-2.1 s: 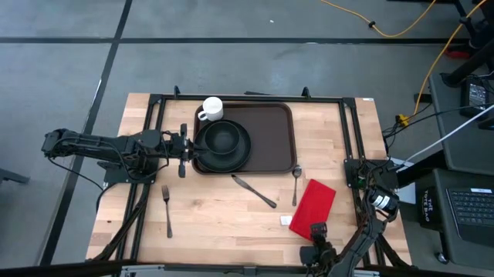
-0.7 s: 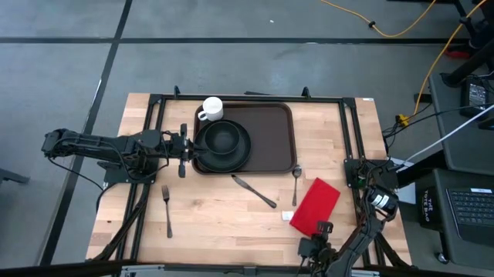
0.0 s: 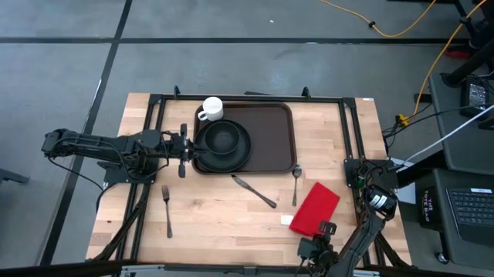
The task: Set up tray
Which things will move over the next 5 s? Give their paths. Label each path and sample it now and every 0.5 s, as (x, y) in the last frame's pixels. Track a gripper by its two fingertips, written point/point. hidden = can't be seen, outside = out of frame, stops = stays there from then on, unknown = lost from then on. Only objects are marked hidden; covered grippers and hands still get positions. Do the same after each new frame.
red napkin: (314, 211) (310, 212) (300, 213) (293, 206) (288, 193) (283, 181) (274, 158) (264, 134) (263, 117) (264, 107) (267, 112)
robot's right gripper: (315, 234)/(315, 234) (312, 234)/(312, 233) (308, 228)/(309, 227) (300, 212)/(301, 211) (296, 197)/(296, 197) (292, 179)/(292, 178) (293, 158)/(293, 157) (279, 127)/(279, 126) (272, 108)/(272, 107) (273, 98)/(274, 97) (273, 101)/(273, 101)

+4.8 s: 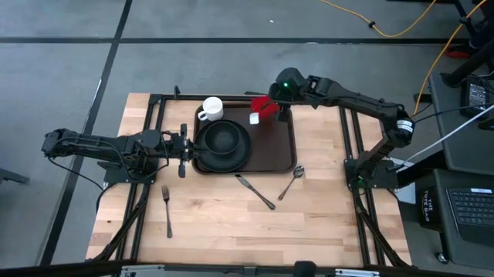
red napkin: (266, 107) (269, 119) (264, 97) (265, 105) (266, 113) (267, 121) (269, 126) (270, 129) (271, 131) stops
robot's right gripper: (274, 98)/(275, 97) (277, 113)/(277, 112) (275, 87)/(275, 87) (275, 90)/(276, 89) (278, 110)/(278, 110) (275, 119)/(276, 118) (274, 131)/(274, 131) (277, 139)/(278, 137) (276, 143)/(277, 141) (277, 144)/(278, 140) (280, 154)/(282, 145)

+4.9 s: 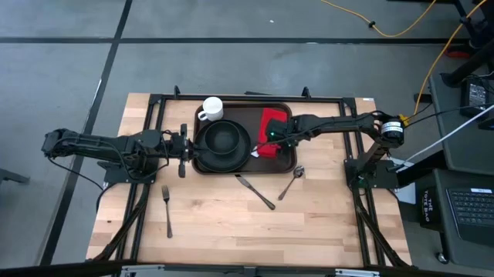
robot's left gripper: (209, 151)/(209, 151) (209, 151)/(209, 151) (209, 151)/(209, 151) (209, 151)/(209, 151) (209, 151)/(209, 151) (207, 154)/(207, 154) (196, 160)/(196, 160) (190, 168)/(190, 168) (184, 171)/(184, 172) (172, 170)/(173, 176) (166, 179)/(168, 186)
robot's right gripper: (279, 153)/(281, 144) (276, 147)/(278, 139) (278, 134)/(280, 131) (277, 141)/(277, 141) (269, 156)/(269, 156) (258, 167)/(258, 166) (258, 168)/(258, 167) (257, 173)/(257, 172) stops

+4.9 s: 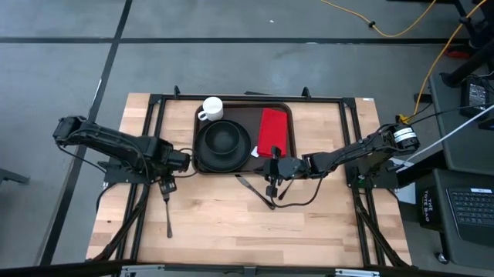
robot's left gripper: (167, 177)/(169, 184) (166, 180)/(168, 186) (163, 182)/(164, 189) (165, 186)/(166, 192) (167, 186)/(168, 193) (164, 190)/(164, 196) (164, 192)/(165, 198) (163, 194)/(163, 199) (157, 194)/(158, 200) stops

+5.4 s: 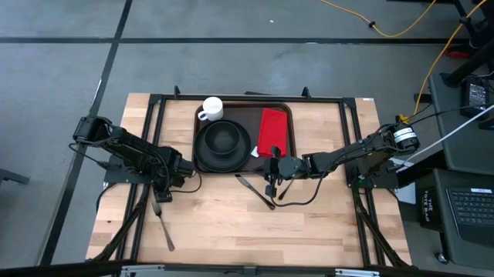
metal fork: (163, 224) (153, 223) (160, 217) (176, 207) stops
robot's left gripper: (157, 201)/(157, 202) (169, 200)/(169, 200) (181, 195)/(181, 195) (208, 190)/(208, 190) (204, 189)/(204, 189) (199, 182)/(199, 182) (193, 183)/(193, 183) (208, 173)/(208, 173) (217, 185)/(217, 186) (206, 190)/(206, 191) (192, 197)/(192, 197)

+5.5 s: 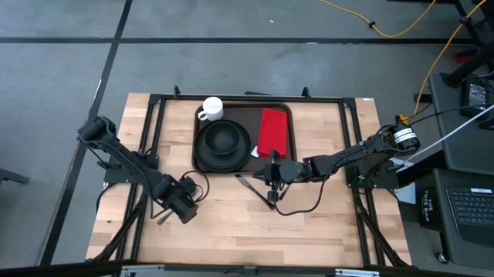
metal fork: (176, 207) (176, 207) (176, 207) (176, 207) (176, 207) (177, 207) (178, 208) (183, 202) (193, 191) (198, 185) (200, 184)
robot's left gripper: (181, 203)/(182, 203) (182, 202)/(183, 203) (181, 199)/(185, 204) (180, 199)/(184, 205) (182, 201)/(185, 207) (180, 201)/(183, 207) (182, 201)/(185, 206) (191, 196)/(191, 196) (202, 189)/(202, 189) (219, 175)/(219, 176) (224, 157)/(224, 158)

